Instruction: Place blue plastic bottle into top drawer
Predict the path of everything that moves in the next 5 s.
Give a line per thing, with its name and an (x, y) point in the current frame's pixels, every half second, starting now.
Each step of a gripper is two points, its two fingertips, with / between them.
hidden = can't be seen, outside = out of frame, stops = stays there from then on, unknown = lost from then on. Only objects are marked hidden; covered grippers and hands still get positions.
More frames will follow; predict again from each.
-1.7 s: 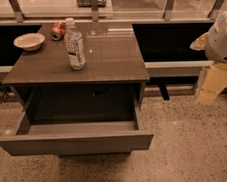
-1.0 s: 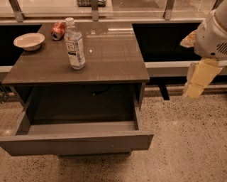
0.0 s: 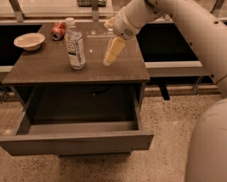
clear plastic bottle with blue-white label: (75, 45) (75, 45) (75, 45) (75, 45) (75, 45) (73, 43) (69, 39) (69, 44) (74, 65) (74, 68) (74, 67)
robot gripper: (106, 64)/(105, 25) (96, 63)/(99, 25) (87, 62)/(94, 25) (76, 59)/(88, 24) (66, 51)/(79, 26) (62, 42)/(72, 26) (58, 38)/(68, 23) (58, 44)/(68, 27) (65, 67)/(74, 49) (65, 71)/(74, 52) (65, 71)/(74, 52)

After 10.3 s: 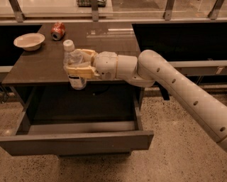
clear plastic bottle with blue-white label: (75, 66) (75, 66) (74, 66) (74, 66) (74, 66) (72, 68) (63, 75) (61, 118) (70, 102) (76, 92) (76, 92)
robot gripper: (65, 69)/(75, 51) (65, 69)/(75, 51) (65, 70)/(74, 51) (65, 70)/(74, 51) (65, 70)/(74, 51) (66, 73)/(76, 52) (68, 82)/(78, 55) (77, 78)/(82, 69) (81, 78)/(84, 73) (82, 83)/(88, 72) (76, 99)/(98, 61)

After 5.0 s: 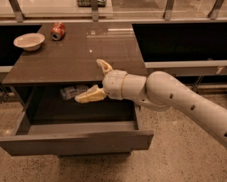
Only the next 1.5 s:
robot gripper: (76, 99)/(98, 61) (80, 99)/(101, 59) (84, 100)/(105, 57) (87, 100)/(107, 56)

